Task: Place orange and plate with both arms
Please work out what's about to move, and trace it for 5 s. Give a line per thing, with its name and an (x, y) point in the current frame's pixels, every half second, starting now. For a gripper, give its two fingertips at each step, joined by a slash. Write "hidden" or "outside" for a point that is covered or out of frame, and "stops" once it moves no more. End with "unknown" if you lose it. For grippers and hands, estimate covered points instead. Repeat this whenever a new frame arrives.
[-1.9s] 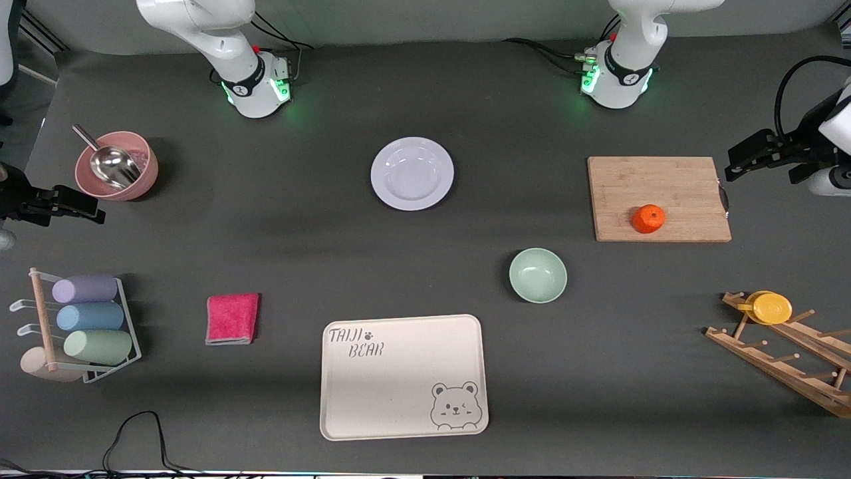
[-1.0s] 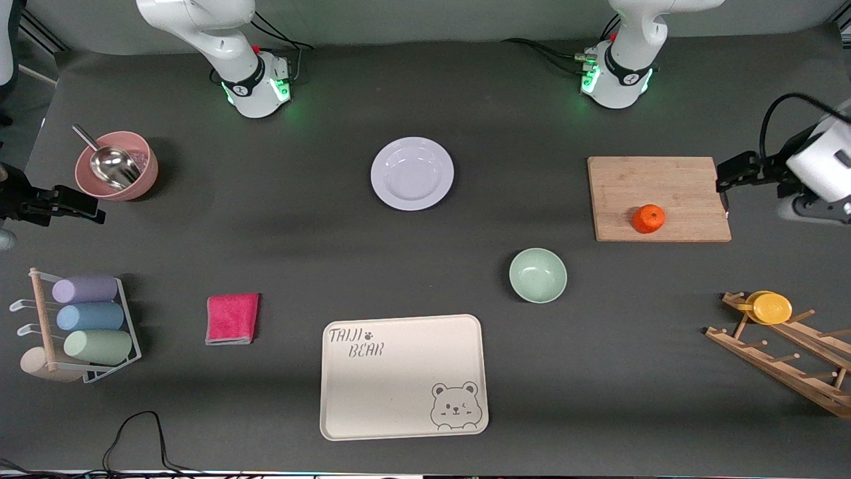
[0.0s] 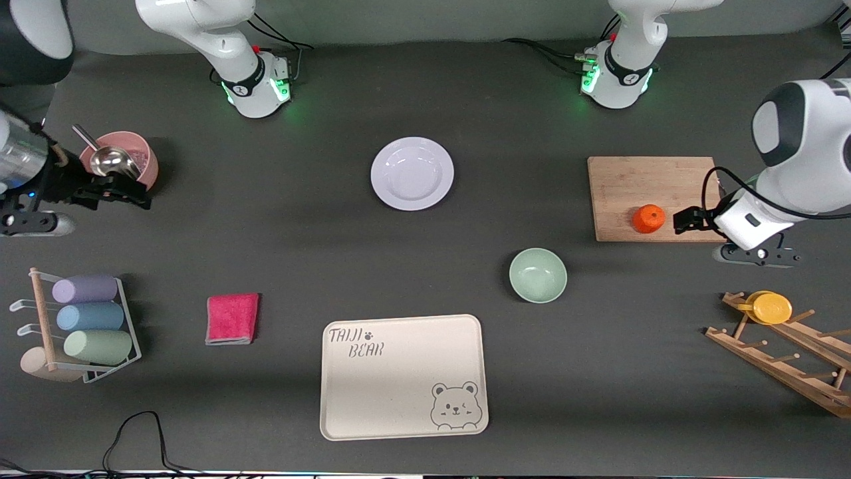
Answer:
orange: (648, 218) (648, 218) (648, 218) (648, 218) (648, 218) (648, 218) (657, 218) (652, 188) (548, 160) (449, 144) (425, 150)
robot's left gripper: (678, 230)/(723, 234) (660, 228)/(700, 231) (647, 222)/(684, 223) (638, 224)/(673, 223) (634, 223)/(666, 222) (637, 224)/(661, 223) (646, 221)/(671, 221) (640, 191)/(668, 195) (535, 163)/(565, 162) (440, 148)/(467, 143) (409, 152)/(434, 146)
robot's right gripper: (98, 205)/(147, 205) (169, 162)/(216, 163) (201, 120)/(246, 119) (218, 116)/(259, 109) (243, 131)/(277, 118) (272, 147)/(297, 129) (299, 162)/(315, 144) (313, 177)/(322, 160) (316, 178)/(321, 162) (323, 176)/(326, 161) (326, 175)/(329, 163)

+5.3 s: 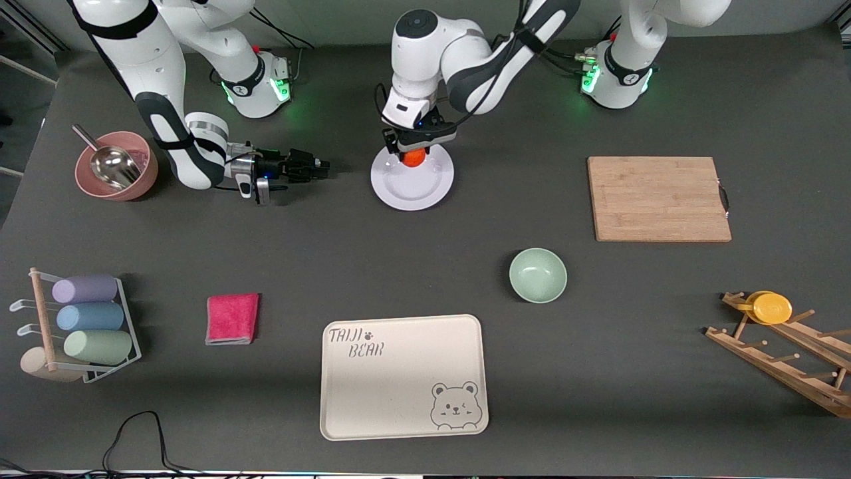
orange: (412, 154) (406, 161) (409, 167) (411, 173) (412, 177) (412, 177) hidden (412, 177) (413, 178) (412, 183) (409, 190)
robot's left gripper: (400, 157)/(424, 151) (392, 163)/(416, 158) (396, 172)/(419, 168) (399, 176)/(422, 173) (397, 179)/(429, 174) (400, 197)/(436, 192) (434, 198)/(474, 196) (530, 194)/(577, 197) (609, 208)/(659, 208) (644, 216)/(695, 213) (710, 214)/(763, 210)
robot's right gripper: (328, 173)/(330, 165) (329, 172)/(330, 167) (329, 173)/(330, 168) (329, 174)/(330, 169) (329, 174)/(330, 169) (331, 177)/(333, 172) (356, 177)/(357, 172) (377, 178)/(378, 173) (379, 179)/(381, 174) (381, 179)/(381, 178) (372, 185)/(372, 184)

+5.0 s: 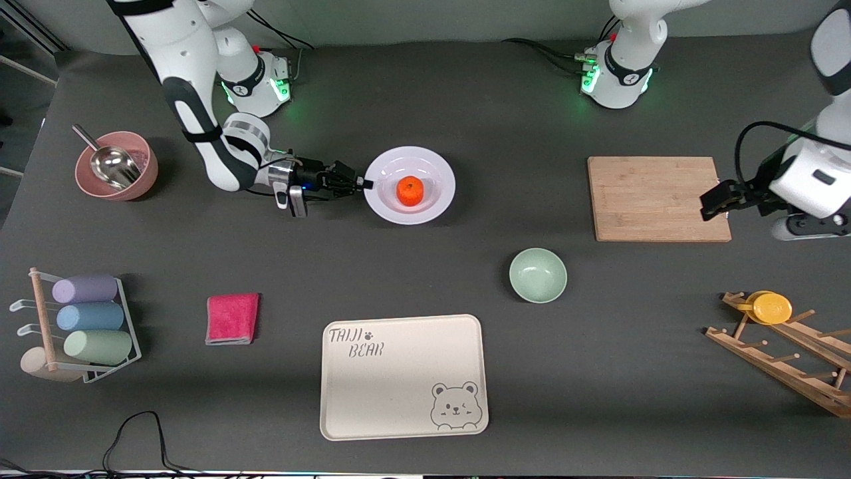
orange: (410, 190) (399, 188) (399, 254) (408, 328) (413, 356) (412, 365) stops
pale lavender plate: (410, 185) (398, 182) (398, 249) (406, 323) (411, 350) (410, 359) (409, 366) stops
robot's left gripper: (706, 216)/(759, 211) (717, 211)/(772, 207) (723, 211)/(780, 206) stops
robot's right gripper: (373, 186)/(373, 185) (360, 184)/(360, 184) (358, 252)/(358, 251) (363, 327)/(363, 327) (365, 371)/(365, 371) (370, 367)/(370, 367) (370, 364)/(370, 364) (368, 363)/(371, 363) (362, 361)/(369, 360) (330, 365)/(342, 365) (232, 352)/(258, 343)

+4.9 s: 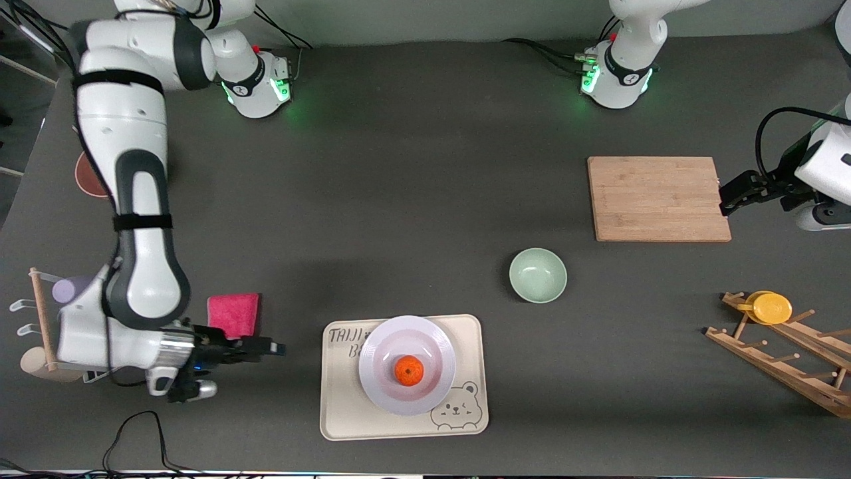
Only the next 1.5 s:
robot's right gripper: (261, 357)/(284, 351) (128, 293)/(164, 285) (66, 220)/(114, 216) (61, 214)/(110, 213)

